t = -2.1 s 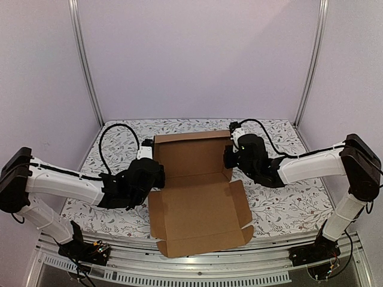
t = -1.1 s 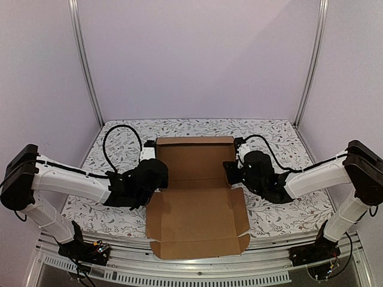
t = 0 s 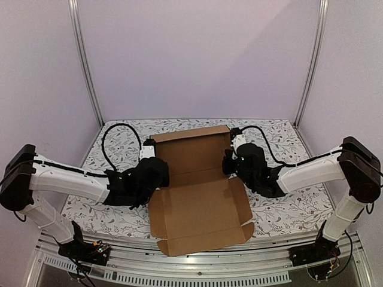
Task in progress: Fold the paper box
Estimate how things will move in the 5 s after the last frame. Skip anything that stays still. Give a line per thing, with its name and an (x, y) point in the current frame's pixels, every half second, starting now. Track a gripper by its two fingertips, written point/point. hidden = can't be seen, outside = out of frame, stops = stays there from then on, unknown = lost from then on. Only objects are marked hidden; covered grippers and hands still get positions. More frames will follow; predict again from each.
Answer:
brown cardboard box: (197, 188) (198, 187) (204, 193) (206, 196) (206, 198) (206, 200) (207, 202) (208, 203) (204, 203) (205, 204) (209, 208)
robot's left gripper: (153, 165)/(166, 164) (136, 166)/(156, 167) (145, 147)/(150, 148) (193, 129)/(193, 129) (202, 142)/(202, 142) (206, 148)/(206, 148) (209, 149)/(209, 149) (206, 149)/(206, 149) (199, 148)/(199, 148) (204, 152)/(204, 152) (212, 157)/(212, 157)
robot's right gripper: (226, 151)/(227, 151) (222, 145)/(223, 145) (213, 149)/(214, 149) (211, 152)/(211, 152) (210, 155)/(211, 155) (209, 161)/(213, 158) (212, 166)/(221, 162) (220, 161)/(233, 154) (237, 169)/(254, 162) (244, 175)/(261, 170) (234, 147)/(239, 145)

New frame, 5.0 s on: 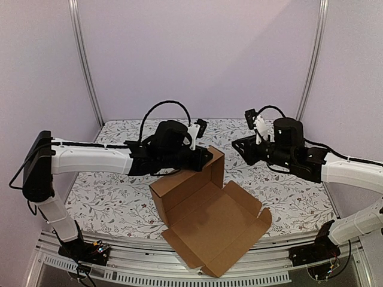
brown cardboard box: (209, 209) (209, 209) (209, 209) (208, 209) (208, 210) (211, 215) (206, 214) (194, 203) (192, 200) (190, 199) (183, 193)
robot's left gripper: (212, 157)/(212, 157) (214, 158)/(214, 158) (215, 159)/(215, 159) (212, 157)/(212, 157) (197, 149)/(197, 149) (183, 159)/(183, 159) (179, 167)/(179, 167) (178, 171)/(178, 171) (175, 168)/(175, 168) (154, 167)/(154, 167) (146, 191)/(146, 191)
robot's right gripper: (233, 144)/(237, 142) (219, 144)/(220, 144) (217, 148)/(217, 148) (231, 142)/(240, 138) (250, 170)/(272, 164) (259, 190)/(281, 189) (259, 181)/(279, 185) (280, 164)/(299, 167) (254, 191)/(261, 192) (226, 185)/(227, 185) (217, 177)/(217, 177)

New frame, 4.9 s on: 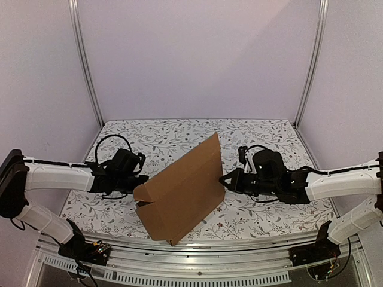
brown cardboard box: (184, 194) (179, 191) (181, 193) (200, 195) (232, 180) (237, 176) (242, 172) stops
robot's left gripper: (147, 186)/(147, 186) (142, 202)/(142, 202) (149, 214)/(149, 214) (173, 216)/(173, 216) (213, 206)/(213, 206) (212, 198)/(212, 198) (185, 168)/(197, 173) (193, 139)/(205, 149) (202, 131)/(210, 141) (206, 129)/(212, 135) (207, 133)/(208, 135)
robot's right gripper: (220, 179)/(220, 179) (215, 186)/(215, 186) (223, 196)/(224, 197) (242, 187)/(243, 188) (278, 172)/(280, 172) (297, 171)/(302, 172) (302, 166)/(313, 167) (303, 170)/(314, 169) (300, 181)/(310, 179) stops

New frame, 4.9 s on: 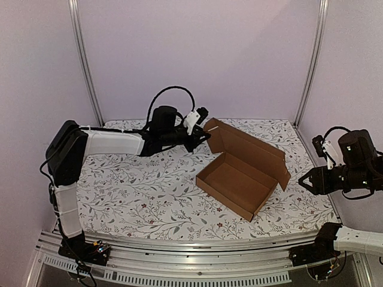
brown cardboard box: (243, 171) (242, 167) (226, 158) (216, 162) (206, 166) (202, 169) (202, 170) stops
robot's left gripper: (206, 132)/(209, 135) (204, 137)/(204, 137) (183, 140)/(183, 140) (168, 149)/(168, 149) (157, 157)/(157, 157) (155, 162)/(155, 162) (155, 162)/(155, 162) (156, 162)/(156, 162) (156, 159)/(156, 159) (160, 153)/(160, 153) (167, 153)/(167, 153)
robot's right gripper: (299, 181)/(309, 179) (296, 180)/(307, 178) (276, 166)/(289, 159) (257, 161)/(268, 149) (251, 152)/(260, 141) (247, 146)/(255, 135) (243, 133)/(248, 124) (241, 136)/(244, 131) (245, 134)/(245, 133) (242, 142)/(242, 142) (242, 145)/(242, 145)

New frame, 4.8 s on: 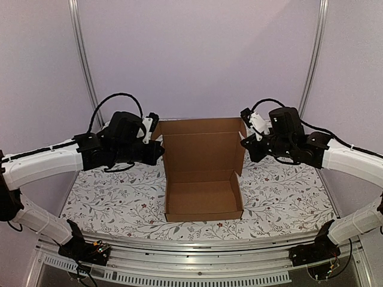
brown cardboard box: (203, 170) (205, 172) (207, 175) (209, 178) (213, 182) (218, 183) (219, 184) (218, 185) (219, 185) (218, 183) (215, 186)
robot's left gripper: (164, 152)/(164, 152) (169, 155)/(169, 155) (172, 167)/(172, 167) (172, 179)/(172, 179) (177, 184)/(177, 184) (179, 184)/(180, 184) (179, 183)/(179, 183) (180, 185)/(180, 185) (183, 189)/(184, 189) (174, 202)/(186, 209) (170, 189)/(188, 201)
robot's right gripper: (241, 143)/(241, 143) (242, 147)/(243, 147) (244, 158)/(245, 158) (246, 172)/(246, 172) (242, 181)/(250, 178) (248, 183)/(262, 177) (263, 177)/(275, 169) (235, 141)/(244, 136) (209, 152)/(214, 149) (209, 167)/(212, 166) (211, 178)/(214, 177)

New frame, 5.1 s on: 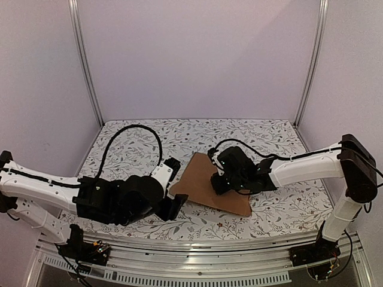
robot's left gripper: (169, 185)/(187, 197) (161, 174)/(177, 179) (162, 170)/(176, 171) (175, 168)/(189, 168) (182, 175)/(193, 173) (183, 180)/(191, 178) (175, 185)/(183, 183) (169, 178)/(180, 175) (163, 188)/(174, 183) (174, 189)/(184, 180) (181, 191)/(187, 180)
robot's right gripper: (212, 180)/(215, 179) (213, 183)/(216, 182) (221, 185)/(234, 178) (251, 172)/(275, 167) (247, 183)/(267, 185) (243, 183)/(256, 188) (244, 182)/(247, 184) (243, 181)/(244, 181) (247, 181)/(247, 181) (251, 182)/(251, 182) (251, 182)/(251, 182)

